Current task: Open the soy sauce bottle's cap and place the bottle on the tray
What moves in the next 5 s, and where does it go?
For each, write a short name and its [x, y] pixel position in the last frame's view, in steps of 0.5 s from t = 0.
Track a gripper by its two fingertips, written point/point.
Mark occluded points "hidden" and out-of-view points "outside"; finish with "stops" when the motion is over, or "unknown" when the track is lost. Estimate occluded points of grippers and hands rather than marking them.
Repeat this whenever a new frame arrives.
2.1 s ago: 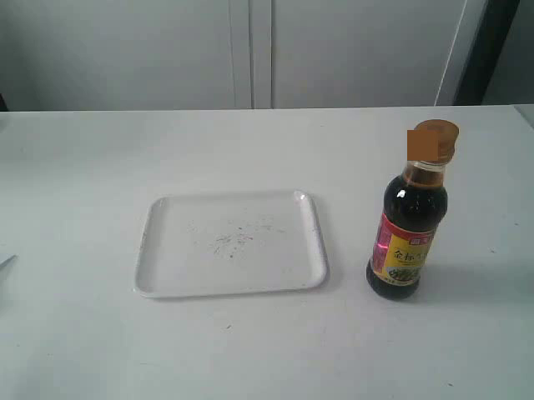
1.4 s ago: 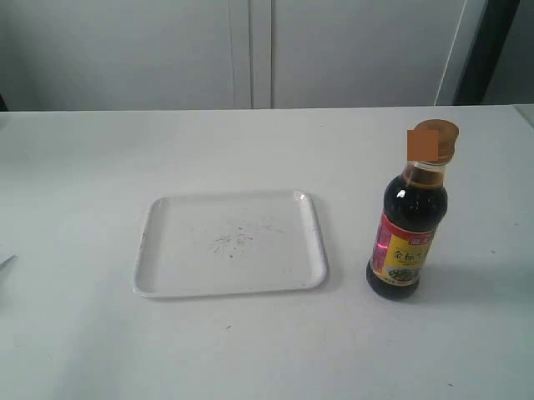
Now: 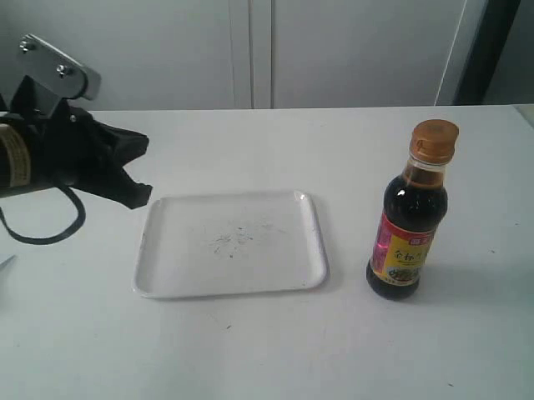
robot's left gripper: [148, 140]/[151, 141] [220, 163]/[223, 164] [257, 170]/[259, 172] [287, 171]/[326, 225] [328, 179]/[369, 227] [363, 178]/[403, 232] [380, 181]/[422, 229] [407, 183]/[451, 232] [429, 187]/[474, 238] [434, 193]/[467, 230] [435, 196]/[467, 235]

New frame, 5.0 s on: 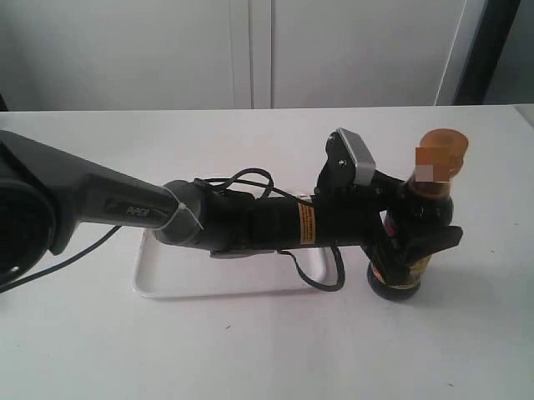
robot's right gripper: outside outside outside outside outside [487, 134]/[487, 134] [459, 143]/[459, 143] [448, 139]/[448, 138] [423, 92]/[423, 92] [441, 62]/[441, 62] [463, 78]/[463, 78]

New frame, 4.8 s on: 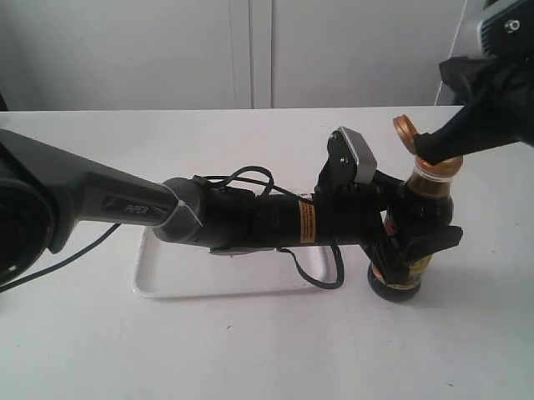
soy sauce bottle with orange flip cap: [416, 217] [416, 217] [416, 217] [415, 218] [416, 196] [356, 158] [304, 160] [251, 161] [209, 164] [209, 169] [204, 172]
robot's left gripper: [436, 199]/[467, 238] [436, 199]/[467, 237] [435, 199]/[467, 236] [434, 196]/[467, 233] [435, 168]/[470, 208] [373, 133]/[405, 168] [269, 116]/[295, 144] [224, 120]/[251, 145] [222, 136]/[250, 157] [220, 143]/[248, 161] [218, 147]/[245, 165]
robot's right gripper: [443, 71]/[443, 71] [481, 100]/[481, 100] [521, 142]/[521, 142] [530, 144]/[531, 144] outside [528, 147]/[528, 147] [501, 144]/[501, 144] stops

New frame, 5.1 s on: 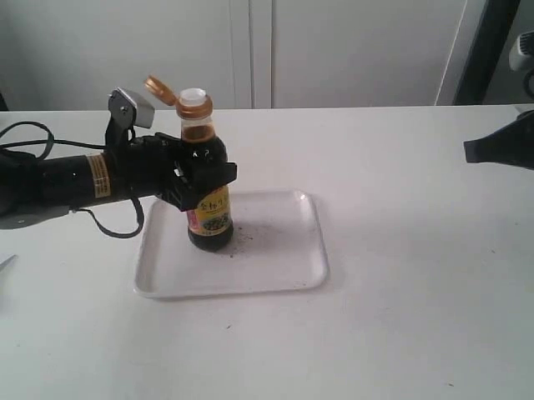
robot's left gripper: [216, 149]/[242, 166] [205, 146]/[232, 169] [201, 102]/[230, 132] [175, 10]/[213, 34] outside outside [94, 36]/[96, 39] outside outside outside outside
robot's right gripper: [501, 141]/[501, 141] [501, 141]/[501, 141] [501, 141]/[501, 141] [501, 123]/[502, 123] [502, 110]/[502, 110] [502, 133]/[502, 133] [502, 133]/[502, 133] [501, 125]/[501, 125] [476, 163]/[476, 162] [531, 172]/[531, 172] outside

